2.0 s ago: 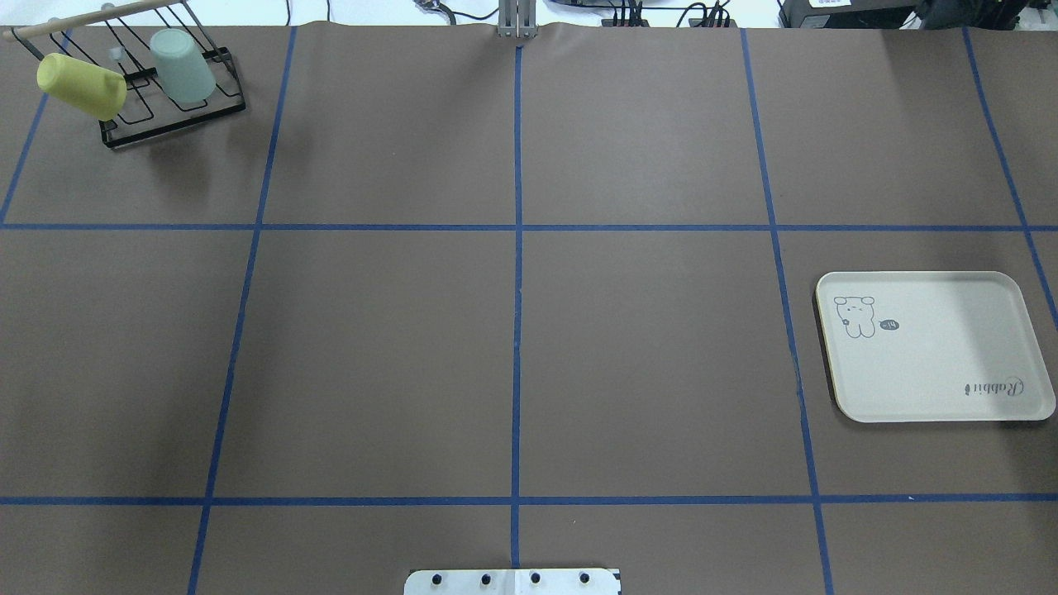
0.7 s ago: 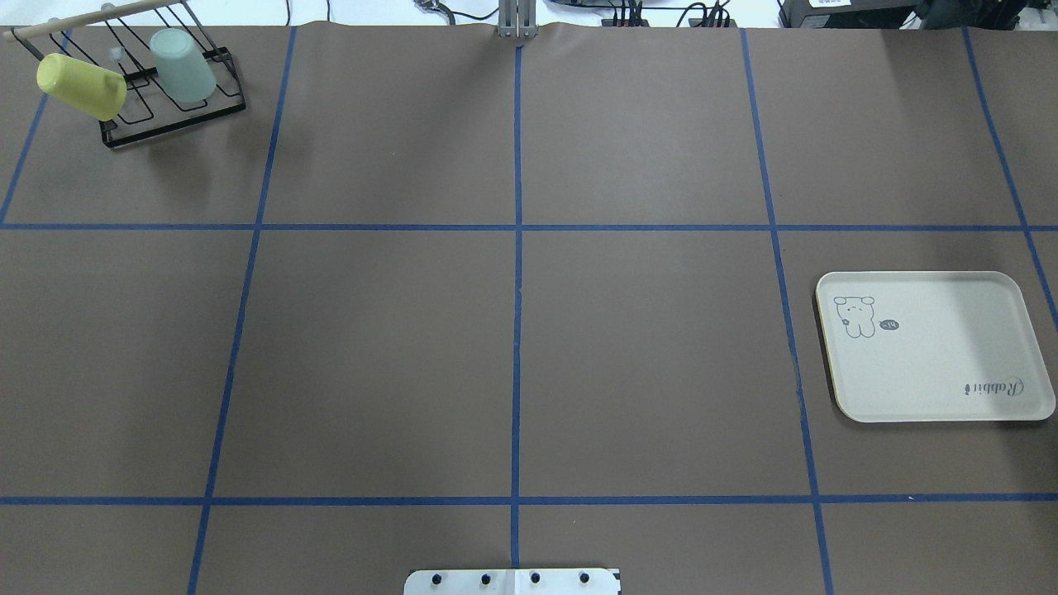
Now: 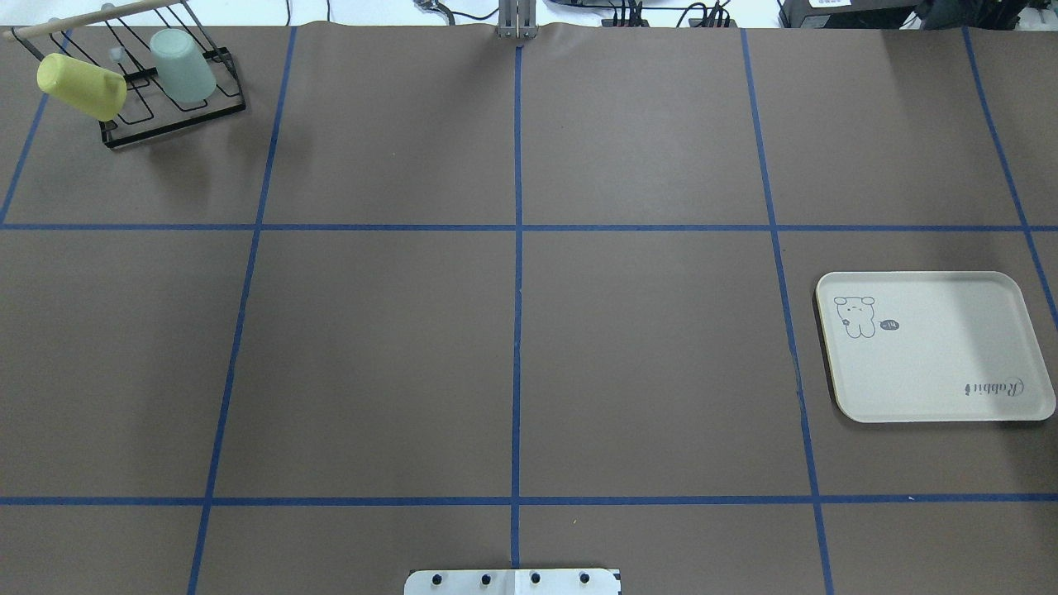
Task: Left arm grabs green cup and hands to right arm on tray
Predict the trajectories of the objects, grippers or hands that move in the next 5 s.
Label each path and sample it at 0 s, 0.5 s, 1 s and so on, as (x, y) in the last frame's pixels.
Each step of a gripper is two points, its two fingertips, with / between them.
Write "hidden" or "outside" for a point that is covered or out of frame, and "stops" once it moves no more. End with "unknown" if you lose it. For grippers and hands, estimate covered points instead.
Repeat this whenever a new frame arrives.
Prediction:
pale green cup: (182, 66) (182, 66) (182, 66) (182, 66) (182, 66) (182, 66) (182, 66) (184, 64) (179, 41) (172, 18) hidden
robot's left gripper: outside outside/(66, 47) (91, 36)/(161, 14) (151, 45)/(215, 27) (149, 59)/(211, 43) (144, 57)/(206, 42) (148, 58)/(209, 42) (148, 56)/(205, 42) (149, 37)/(191, 26) outside outside

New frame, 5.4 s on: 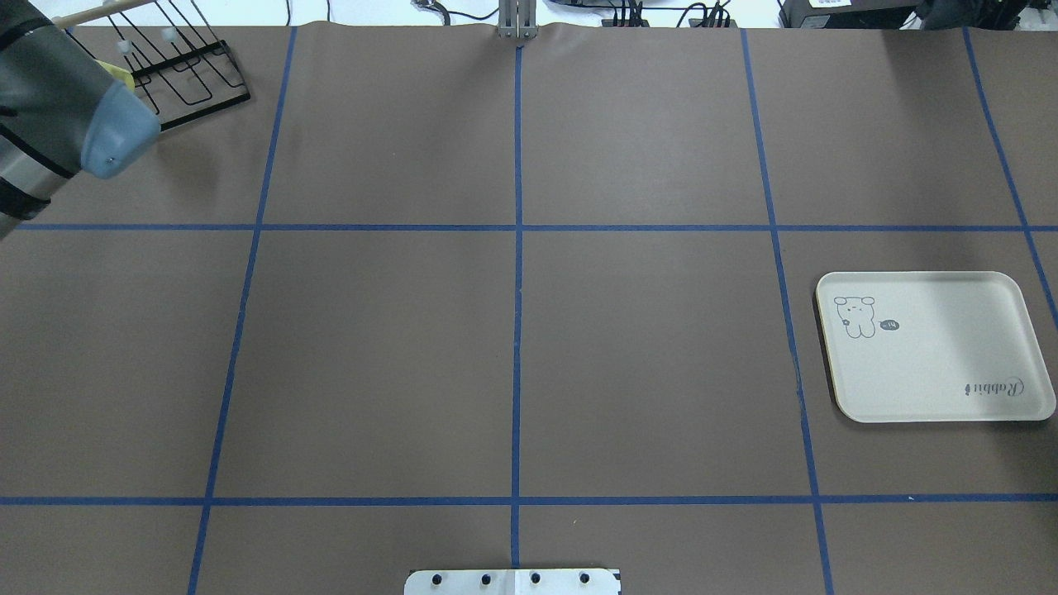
pale green cup: hidden (231, 1) (190, 7) (217, 3) (262, 22) (351, 97) (406, 102) (435, 85) (441, 85) (446, 92) (455, 110)
robot's left gripper: outside outside (154, 15)/outside (196, 13)/outside (227, 31)/outside (322, 125)/(329, 46) (374, 137)/(384, 52) (406, 122)/(413, 37) (411, 124)/(419, 39) (414, 129)/(423, 45) (417, 139)/(427, 56)
robot's right gripper: outside (1039, 126)/outside (912, 97)/(959, 117) (785, 63)/(816, 106) (688, 41)/(692, 112) (647, 55)/(637, 131) (610, 84)/(597, 159) (592, 97)/(579, 171) (577, 118)/(568, 186) (555, 144)/(556, 200) (549, 120)/(558, 172)

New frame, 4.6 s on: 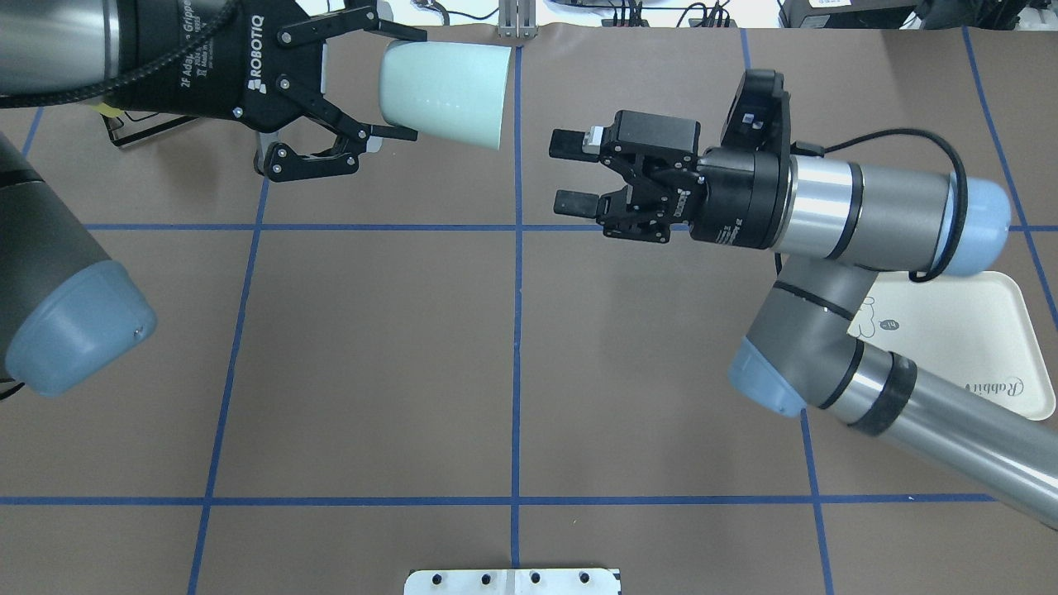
pale green cup: (446, 93) (457, 113) (465, 127) (470, 136) (471, 139) (474, 140) (477, 142) (481, 144) stops
robot's left gripper: (414, 129)/(423, 45) (419, 143)/(429, 61) (435, 170)/(447, 89) (437, 171)/(449, 90) (439, 172)/(451, 93) (441, 173)/(453, 94) (444, 175)/(456, 97) (447, 178)/(460, 99) stops
robot's right gripper: (554, 141)/(556, 196) (548, 118)/(557, 170) (544, 118)/(554, 170) (540, 124)/(550, 174) (533, 127)/(544, 175) (527, 131)/(537, 173) (520, 133)/(529, 172) (514, 134)/(523, 170) (511, 139)/(518, 166) (511, 141)/(517, 165) (511, 150)/(514, 163)

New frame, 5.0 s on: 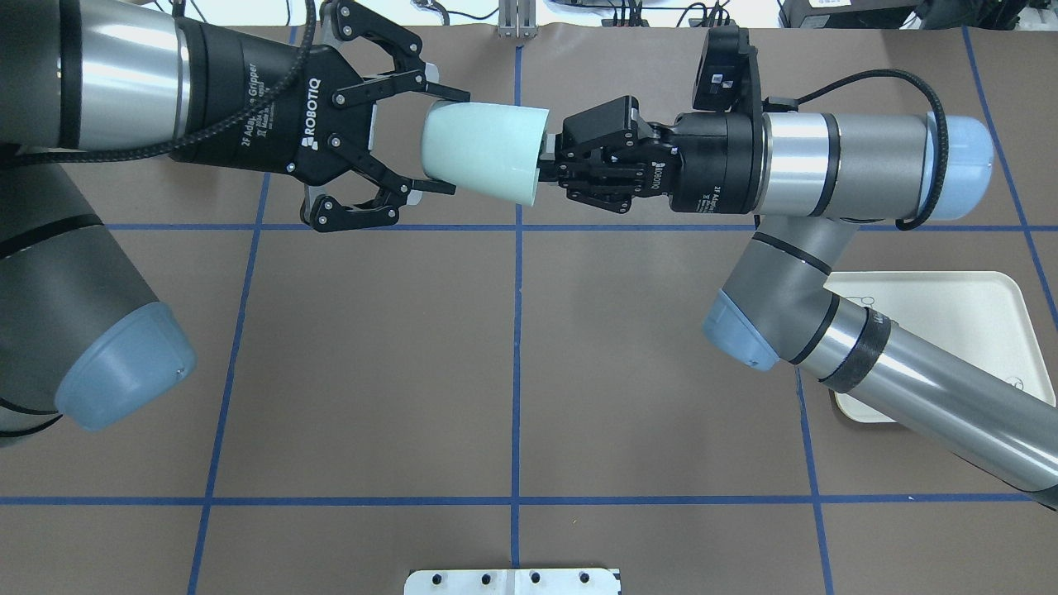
pale green cup: (484, 150) (481, 146) (476, 142) (504, 124) (598, 58) (706, 75) (813, 93) (907, 165) (978, 248) (963, 282) (949, 316)
robot's left gripper: (452, 183)/(465, 105) (453, 183)/(466, 104) (440, 199)/(459, 83) (438, 200)/(458, 84) (426, 196)/(454, 85) (352, 182)/(394, 102) (204, 120)/(266, 75) (8, 94)/(92, 96) outside outside outside
robot's right gripper: (511, 150)/(514, 163) (512, 156)/(515, 165) (516, 162)/(517, 164) (544, 141)/(545, 143) (636, 73)/(637, 74) (756, 65)/(757, 65) (842, 90)/(844, 90) (954, 158)/(955, 157) (999, 241)/(1001, 240) (978, 282)/(980, 281) (966, 300)/(967, 299)

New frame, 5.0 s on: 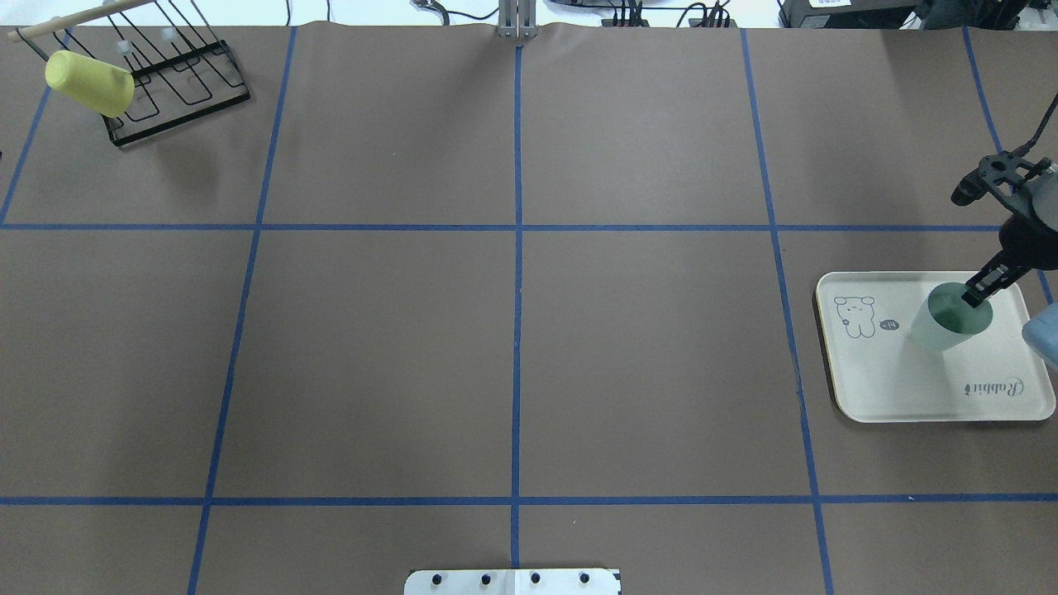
robot's right gripper: (966, 300)/(967, 299) (952, 309)/(969, 295) (994, 289)/(1043, 258) (1053, 244)/outside outside outside outside outside outside outside outside

